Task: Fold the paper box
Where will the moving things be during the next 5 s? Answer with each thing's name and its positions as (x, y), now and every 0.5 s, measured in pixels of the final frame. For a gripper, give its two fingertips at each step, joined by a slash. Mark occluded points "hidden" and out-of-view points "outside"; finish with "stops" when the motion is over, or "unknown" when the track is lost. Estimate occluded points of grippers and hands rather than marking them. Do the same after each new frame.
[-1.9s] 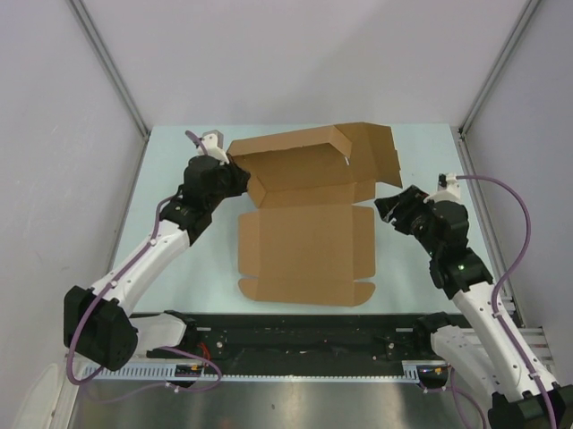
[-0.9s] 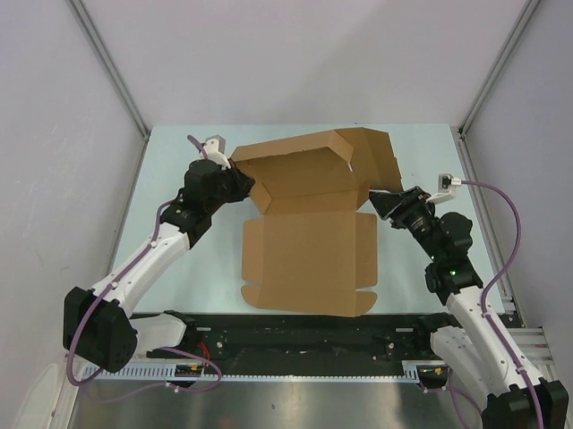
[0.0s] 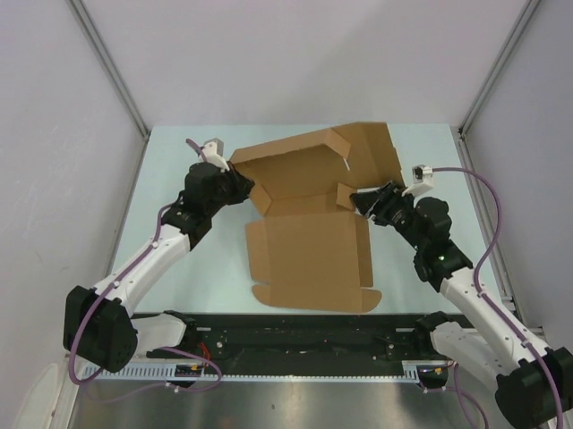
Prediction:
brown cardboard box: (314, 218) (314, 220) (314, 222) (309, 224) (301, 229) (300, 231) (305, 229) (308, 229) (308, 232) stops
robot's right gripper: (352, 195)/(363, 198) (376, 181)/(396, 182) (381, 166)/(403, 165) (370, 177)/(371, 177) (350, 189)/(350, 189) (329, 203)/(338, 199) (329, 203)/(349, 193) (354, 193)/(377, 181) (378, 163)/(402, 156) (352, 183)/(370, 171) (332, 197)/(350, 185)

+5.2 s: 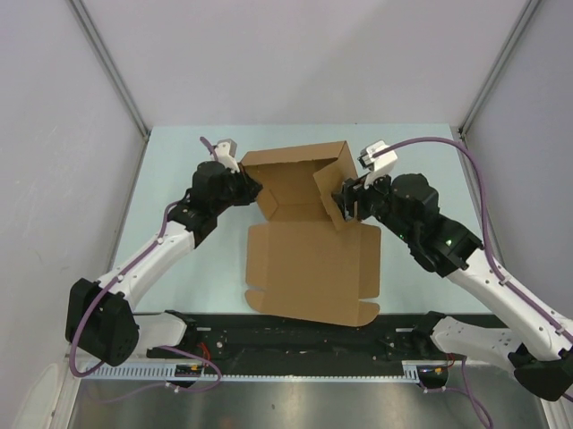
brown cardboard box: (309, 233) (312, 224) (313, 219) (311, 225) (314, 236) (319, 249) (317, 254) (314, 254) (313, 258) stops
robot's left gripper: (261, 186)/(261, 186) (261, 185)/(261, 185) (259, 186)/(259, 186) (256, 188)/(257, 188) (256, 190)/(271, 190) (255, 195)/(274, 196) (260, 221)/(275, 222) (266, 207)/(272, 208) (268, 210)/(269, 211) stops
robot's right gripper: (334, 192)/(354, 181) (336, 173)/(360, 164) (336, 162)/(352, 156) (350, 164)/(350, 164) (356, 180)/(356, 180) (361, 192)/(361, 192) (361, 199)/(361, 199) (362, 204)/(362, 204) (362, 211)/(362, 211) (360, 216)/(360, 216) (362, 218)/(362, 218)

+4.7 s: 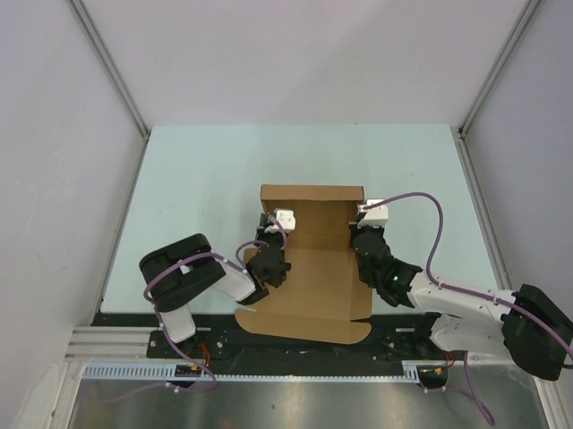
brown cardboard box: (308, 263) (310, 260) (312, 258) (313, 255) (313, 254) (313, 253) stops
robot's right gripper: (360, 217)/(360, 217) (360, 219)/(365, 219) (351, 217)/(366, 218) (341, 214)/(356, 215) (344, 210)/(349, 210) (342, 205)/(349, 205) (346, 201)/(346, 201) (342, 198)/(351, 199) (348, 194)/(350, 194) (349, 194)/(349, 194) (348, 195)/(358, 197)

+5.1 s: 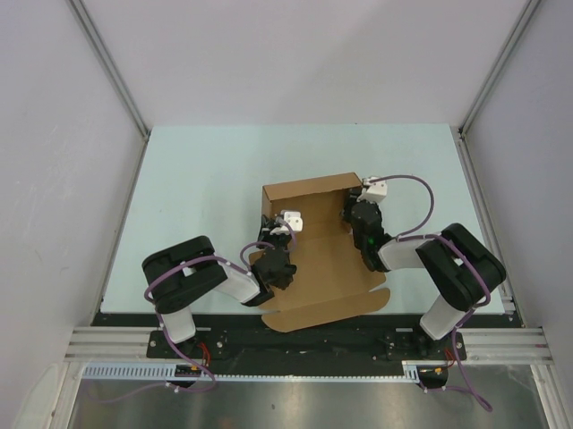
brown cardboard box: (318, 252) (317, 253) (316, 254) (313, 251) (307, 250) (305, 253) (305, 254) (304, 255) stops
robot's left gripper: (266, 215)/(266, 215) (266, 215)/(266, 215) (266, 214)/(266, 214) (251, 218)/(283, 223) (216, 203)/(246, 198) (248, 212)/(275, 215) (250, 207)/(272, 208) (254, 192)/(266, 192) (264, 192)/(264, 192) (249, 201)/(267, 202) (255, 208)/(260, 209)
robot's right gripper: (348, 196)/(358, 198) (350, 202)/(352, 203) (349, 205)/(349, 205) (356, 212)/(356, 212) (355, 211)/(355, 211) (356, 215)/(356, 215) (355, 217)/(355, 217) (355, 217)/(355, 217) stops

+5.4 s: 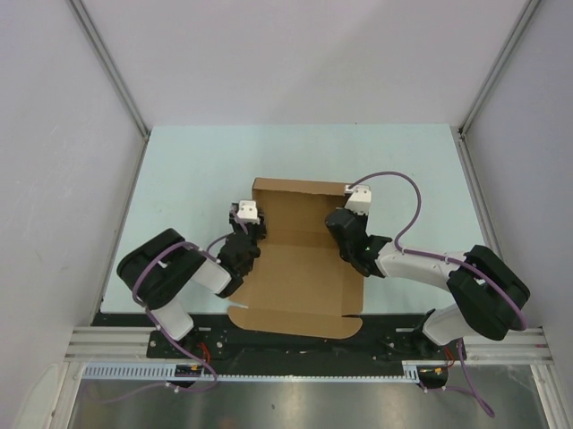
brown cardboard box: (299, 257) (300, 256) (299, 256) (298, 257) (298, 260) (295, 263) (295, 264) (293, 265) stops
robot's left gripper: (248, 207)/(261, 208) (240, 208)/(262, 208) (246, 205)/(262, 203) (257, 207)/(257, 207) (252, 208)/(257, 208) (251, 211)/(256, 211) (251, 214)/(256, 214) (249, 216)/(258, 216) (240, 211)/(263, 209) (221, 204)/(251, 203) (227, 206)/(248, 199)
robot's right gripper: (349, 216)/(349, 216) (351, 216)/(351, 216) (350, 217)/(350, 217) (351, 217)/(351, 217) (341, 214)/(355, 215) (338, 199)/(367, 200) (337, 188)/(356, 196) (334, 199)/(344, 202) (335, 197)/(342, 199) stops

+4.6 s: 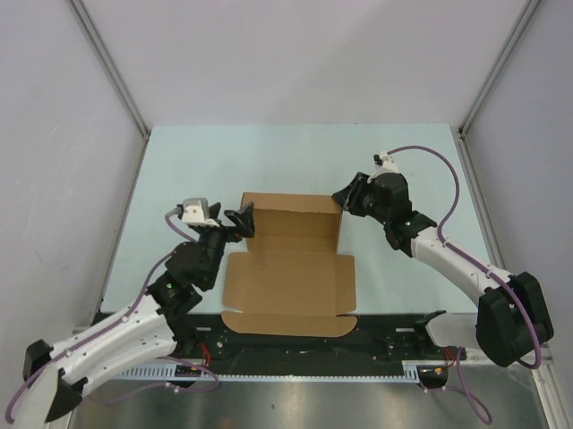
brown cardboard box: (290, 265) (290, 265) (288, 266) (288, 266) (287, 267) (287, 267) (286, 267) (286, 267) (286, 267) (287, 258) (295, 215)
robot's left gripper: (220, 202)/(250, 201) (229, 208)/(249, 200) (240, 209)/(252, 202) (240, 204)/(245, 201) (239, 209)/(247, 204) (234, 209)/(246, 201) (204, 198)/(219, 186) (197, 217)/(213, 204) (197, 221)/(213, 208) (182, 211)/(200, 197) (152, 172)/(172, 154)
robot's right gripper: (334, 196)/(341, 198) (333, 197)/(341, 198) (331, 198)/(339, 199) (331, 199)/(338, 200) (329, 202)/(345, 204) (337, 203)/(361, 204) (296, 231)/(316, 211) (283, 234)/(288, 215) (286, 219)/(288, 205) (285, 202)/(285, 200) (330, 155)/(331, 154)

